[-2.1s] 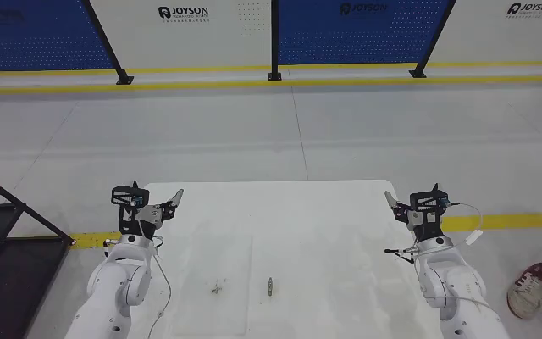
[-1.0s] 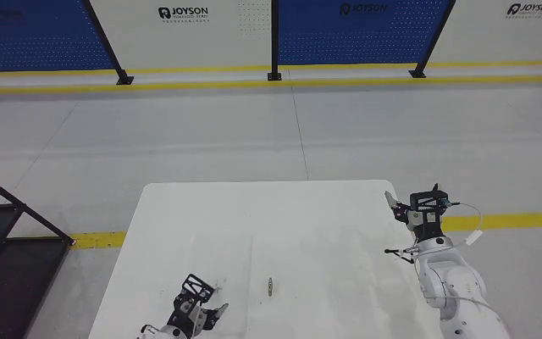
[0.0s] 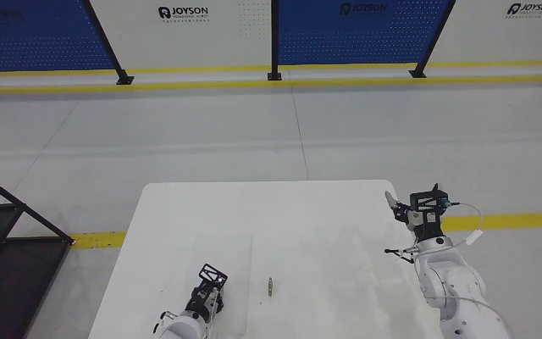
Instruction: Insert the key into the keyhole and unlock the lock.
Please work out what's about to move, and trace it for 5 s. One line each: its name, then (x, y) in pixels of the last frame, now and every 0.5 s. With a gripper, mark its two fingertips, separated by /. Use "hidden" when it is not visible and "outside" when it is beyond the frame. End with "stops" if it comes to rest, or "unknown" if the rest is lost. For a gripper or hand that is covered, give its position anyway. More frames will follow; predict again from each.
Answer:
brass padlock: (270, 286) (270, 286) (270, 286) (270, 286) (270, 286) (270, 286) (270, 286) (275, 278) (280, 268) (285, 258) (280, 260)
robot's left gripper: (211, 280)/(225, 289) (215, 283)/(222, 287) (215, 280)/(216, 280) (211, 260)/(212, 260) stops
robot's right gripper: (383, 193)/(438, 186) (383, 193)/(438, 186) (383, 193)/(438, 186) (374, 205)/(427, 195) (295, 273)/(335, 244) (259, 304)/(295, 267) (256, 298)/(289, 267) (264, 283)/(269, 278) (265, 270)/(266, 269) (280, 253)/(281, 252) (280, 242)/(280, 241)

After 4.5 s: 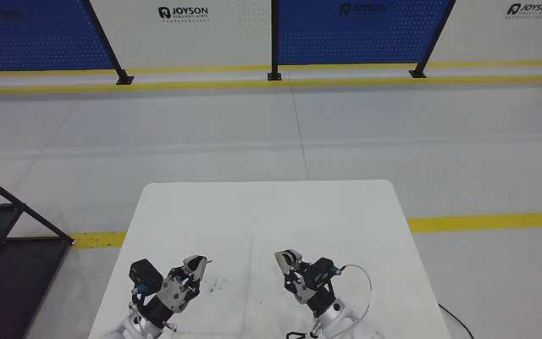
small silver key: (206, 262) (217, 260) (227, 259) (237, 260) (247, 263) (252, 263) (255, 262) (257, 261) (258, 259) (256, 262) (259, 264)
brass padlock: (285, 258) (280, 260) (274, 261) (273, 260) (274, 260) (273, 259) (271, 258) (271, 256) (275, 256) (272, 258) (271, 258)
robot's left gripper: (207, 258)/(208, 258) (211, 256)/(211, 256) (220, 252)/(220, 252) (237, 258)/(237, 258) (243, 258)/(243, 258) (247, 256)/(247, 256) (248, 256)/(248, 256) (250, 251)/(250, 263) (249, 256)/(249, 265) (251, 259)/(251, 259) (255, 262)/(256, 263)
robot's right gripper: (280, 253)/(281, 252) (280, 242)/(280, 241) (268, 255)/(268, 254) (273, 250)/(273, 249) (272, 252)/(272, 251) (272, 252)/(272, 251) (269, 250)/(269, 249) (269, 249)/(269, 248) (275, 248)/(275, 247) (269, 251)/(269, 250) (266, 252)/(266, 251)

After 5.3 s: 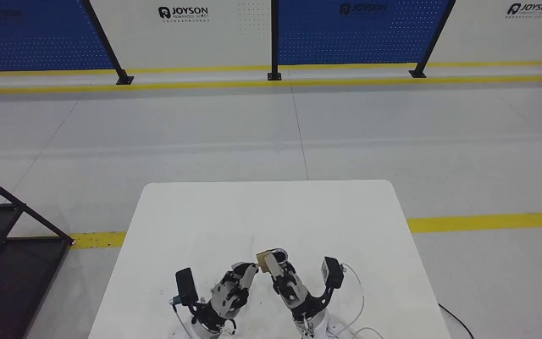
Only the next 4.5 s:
small silver key: (258, 266) (258, 267) (257, 269) (257, 269) (257, 267) (260, 261) (224, 282) (211, 303) stops
brass padlock: (270, 260) (269, 260) (269, 262) (269, 263) (270, 262) (275, 257) (233, 274) (213, 292) stops
robot's left gripper: (255, 264)/(255, 265) (255, 268)/(256, 268) (256, 270)/(257, 270) (255, 271)/(256, 271) (255, 271)/(256, 271) (241, 261)/(257, 274) (153, 250)/(193, 295) (133, 252)/(175, 290) stops
robot's right gripper: (265, 253)/(265, 252) (264, 254)/(264, 253) (264, 255)/(264, 254) (263, 257)/(263, 256) (264, 258)/(264, 257) (268, 252)/(268, 252) (226, 263)/(227, 263) (204, 296)/(205, 295) (194, 305)/(224, 278) (233, 296)/(274, 256)

